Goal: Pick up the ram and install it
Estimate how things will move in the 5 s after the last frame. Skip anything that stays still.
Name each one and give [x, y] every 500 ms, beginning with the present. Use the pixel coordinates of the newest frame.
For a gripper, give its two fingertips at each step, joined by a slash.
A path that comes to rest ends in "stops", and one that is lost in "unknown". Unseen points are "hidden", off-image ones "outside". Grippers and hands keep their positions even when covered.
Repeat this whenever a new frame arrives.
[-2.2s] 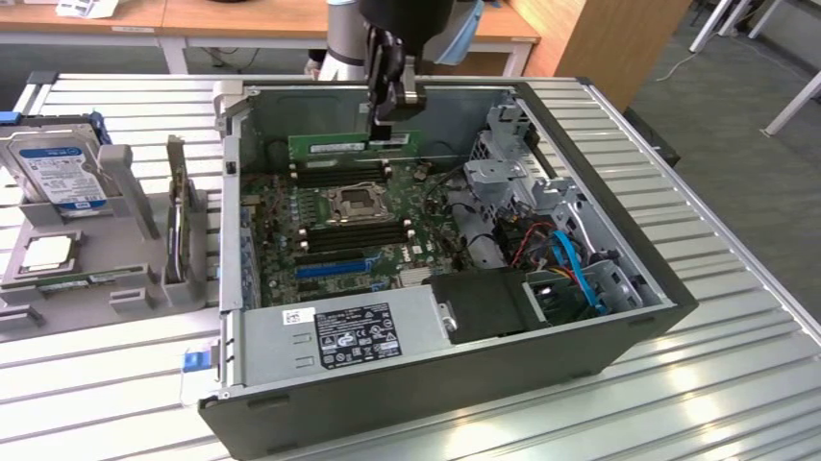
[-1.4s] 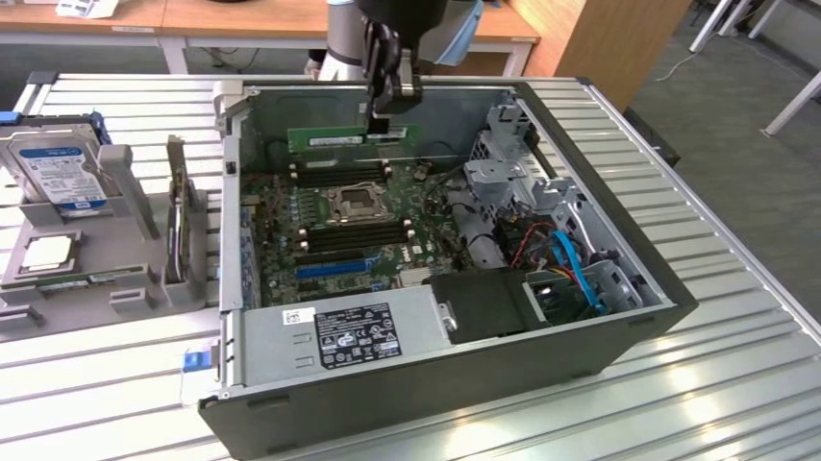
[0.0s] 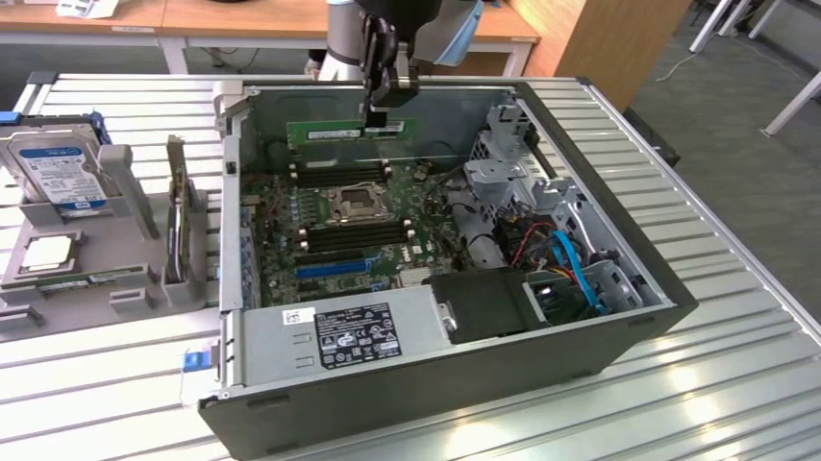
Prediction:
black robot gripper: [375, 127]/[376, 123] [375, 129]/[376, 125] [375, 130]/[376, 127] [375, 133]/[376, 129] [374, 136]/[375, 132] [373, 138]/[375, 134] [373, 140]/[375, 136] [373, 141]/[375, 137] [377, 141]/[378, 137] stops

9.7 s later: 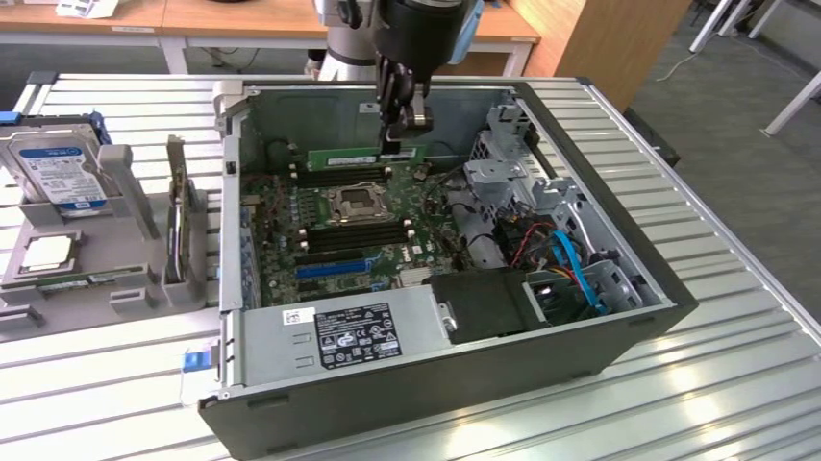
green RAM stick: [366, 160] [366, 162] [366, 164] [365, 167] [364, 169] [364, 172] [364, 174] [364, 177] [363, 180] stops
black robot gripper: [390, 154]/[391, 150] [389, 156]/[390, 152] [389, 159]/[390, 155] [389, 161]/[390, 157] [389, 163]/[390, 159] [389, 166]/[390, 163] [388, 169]/[389, 165] [387, 172]/[388, 168] [386, 174]/[388, 171] stops

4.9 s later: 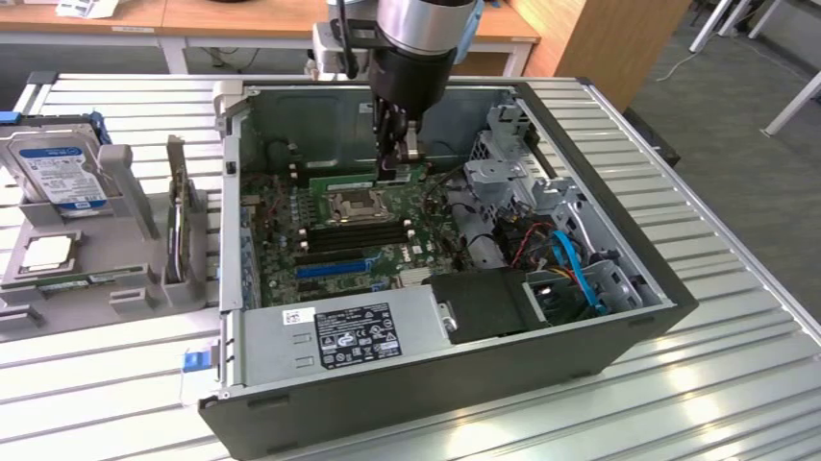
green RAM stick: [363, 186] [362, 187] [362, 189] [362, 191] [362, 194] [362, 196] [362, 199] [362, 202] stops
black robot gripper: [386, 181]/[387, 177] [385, 182]/[387, 178] [385, 184]/[386, 180] [385, 186]/[386, 182] [385, 188]/[386, 185] [385, 191]/[386, 187] [384, 193]/[386, 190] [384, 196]/[385, 192] stops

